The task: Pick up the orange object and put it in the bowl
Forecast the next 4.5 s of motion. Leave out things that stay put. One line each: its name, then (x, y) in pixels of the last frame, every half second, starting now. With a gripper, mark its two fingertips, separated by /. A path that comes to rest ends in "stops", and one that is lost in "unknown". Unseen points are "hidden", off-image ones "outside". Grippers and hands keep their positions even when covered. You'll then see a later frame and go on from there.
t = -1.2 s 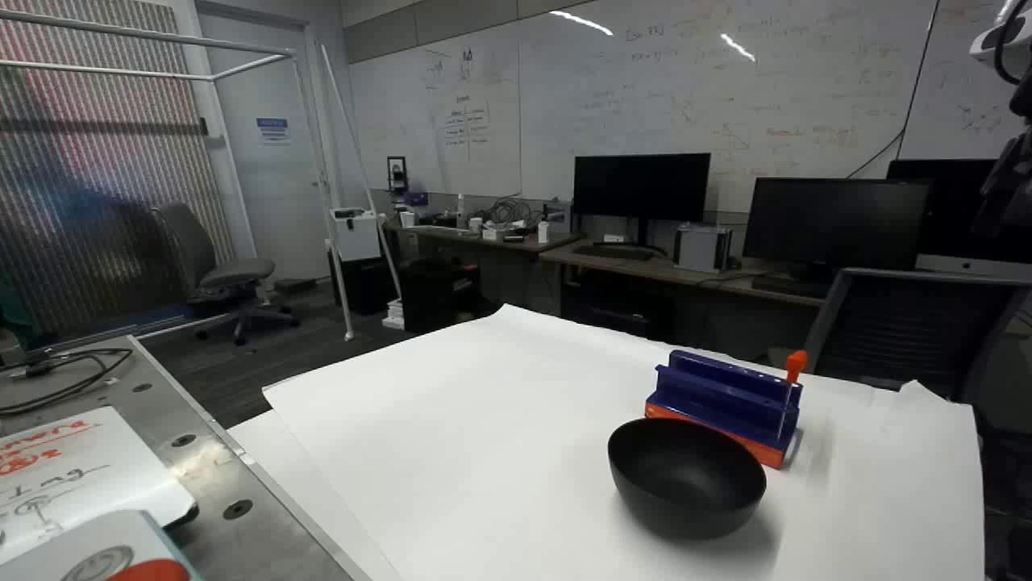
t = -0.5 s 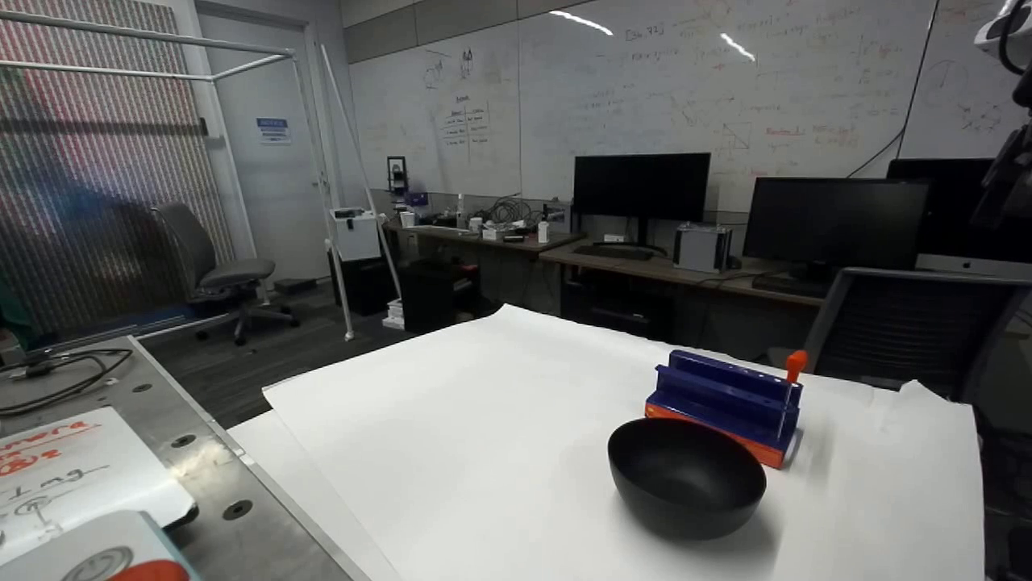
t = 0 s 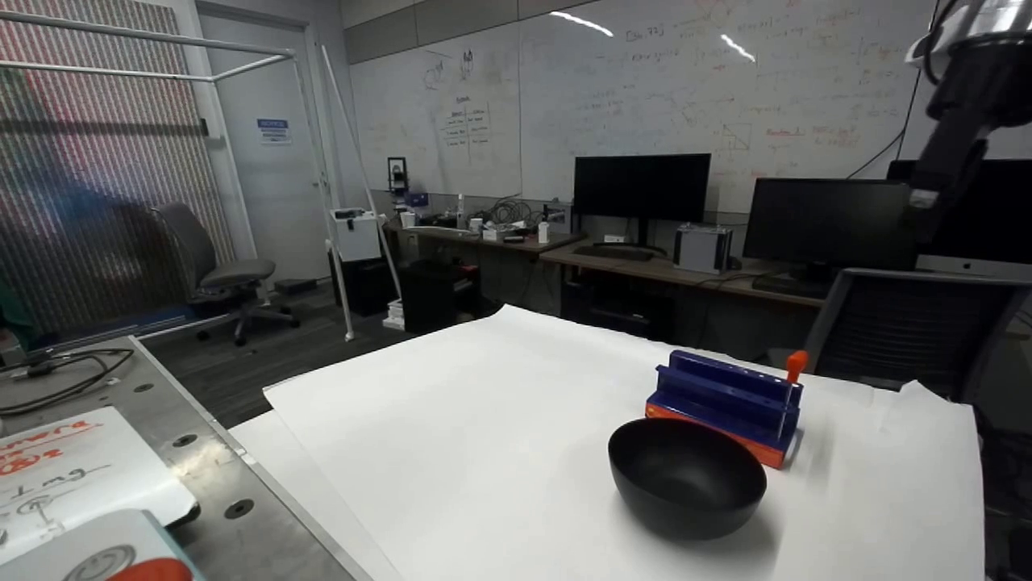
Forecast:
orange T-handle hex key: (792, 386) (792, 386) (792, 386) (792, 387) (790, 379) (785, 340) (780, 301) (757, 341) (733, 394) (708, 447)
gripper: (918, 242)/(909, 237) (795, 293)/(740, 298) (813, 323)/(746, 330) (833, 355)/(763, 362) (813, 385)/(778, 388) (793, 340)/(778, 340) (795, 284)/(781, 283) (776, 355)/(765, 354) (732, 416)/(722, 417) (721, 454)/(706, 455)

